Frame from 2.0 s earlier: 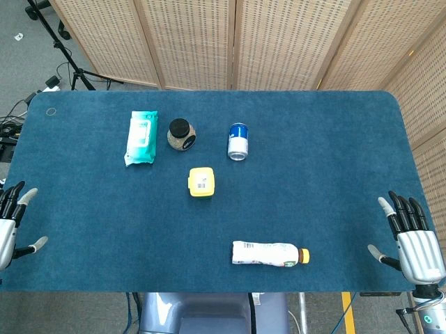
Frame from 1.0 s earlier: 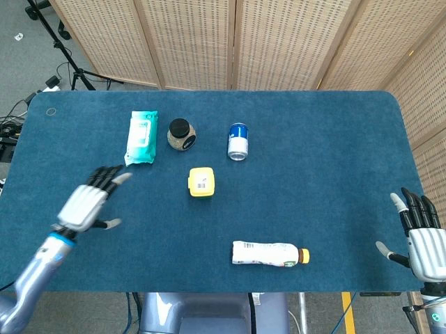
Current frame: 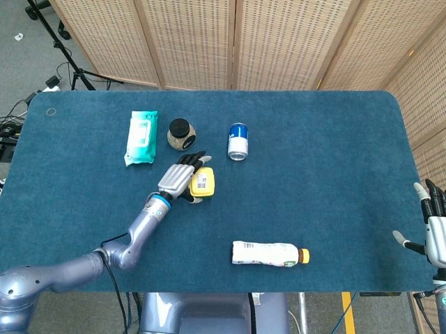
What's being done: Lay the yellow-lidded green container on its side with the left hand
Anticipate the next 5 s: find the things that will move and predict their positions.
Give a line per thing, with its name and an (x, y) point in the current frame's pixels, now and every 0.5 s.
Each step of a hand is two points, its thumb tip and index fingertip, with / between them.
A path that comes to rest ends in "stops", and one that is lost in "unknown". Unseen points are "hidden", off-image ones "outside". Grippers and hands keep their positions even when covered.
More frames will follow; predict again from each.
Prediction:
yellow-lidded green container: (201, 182) (195, 178) (170, 184) (136, 214) (112, 237) (105, 238) (103, 227) (102, 222) stops
left robot hand: (201, 200)/(210, 158) (195, 196)/(204, 158) (168, 202)/(183, 167) (124, 224)/(156, 202) (98, 245)/(134, 230) (90, 243)/(133, 229) (86, 230)/(129, 213) (79, 224)/(114, 197) (84, 228)/(106, 188) (100, 234)/(111, 188) (116, 236)/(118, 193)
right robot hand: (394, 232)/(416, 184) (393, 233)/(415, 185) (389, 235)/(408, 186) (386, 234)/(404, 186) (389, 233)/(407, 186) (388, 232)/(407, 186) (387, 233)/(406, 187) (384, 235)/(402, 188) (382, 237)/(399, 190) (382, 238)/(400, 190) (385, 237)/(403, 189)

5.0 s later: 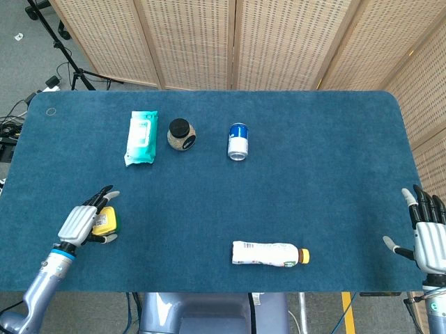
yellow-lidded green container: (101, 221) (105, 221) (115, 219) (123, 222) (135, 215) (133, 219) (128, 221) (119, 225) stops
left robot hand: (116, 236)/(118, 193) (118, 230)/(116, 209) (128, 229)/(126, 209) (133, 236)/(133, 217) (145, 227)/(135, 207) (144, 229)/(135, 211) (135, 233)/(125, 191) (127, 237)/(127, 200) (139, 255)/(157, 220) (124, 242)/(139, 207) (126, 238)/(134, 210)
right robot hand: (385, 237)/(403, 189) (385, 237)/(404, 189) (384, 238)/(403, 190) (384, 237)/(403, 189) (383, 238)/(401, 190) (383, 237)/(402, 190) (383, 238)/(403, 190) (384, 239)/(404, 191) (386, 239)/(408, 191) (388, 241)/(411, 192) (393, 240)/(418, 190)

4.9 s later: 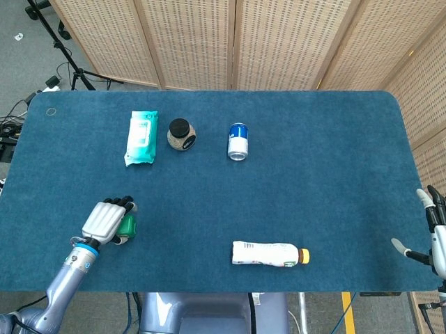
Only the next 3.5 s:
yellow-lidded green container: (119, 225) (116, 222) (135, 213) (135, 216) (136, 220) (134, 225) (131, 227) (131, 227)
left robot hand: (127, 239)/(135, 209) (125, 235)/(128, 211) (146, 223)/(139, 197) (145, 225)/(137, 200) (145, 228)/(137, 204) (139, 232)/(130, 198) (115, 227)/(107, 179) (94, 218)/(88, 172)

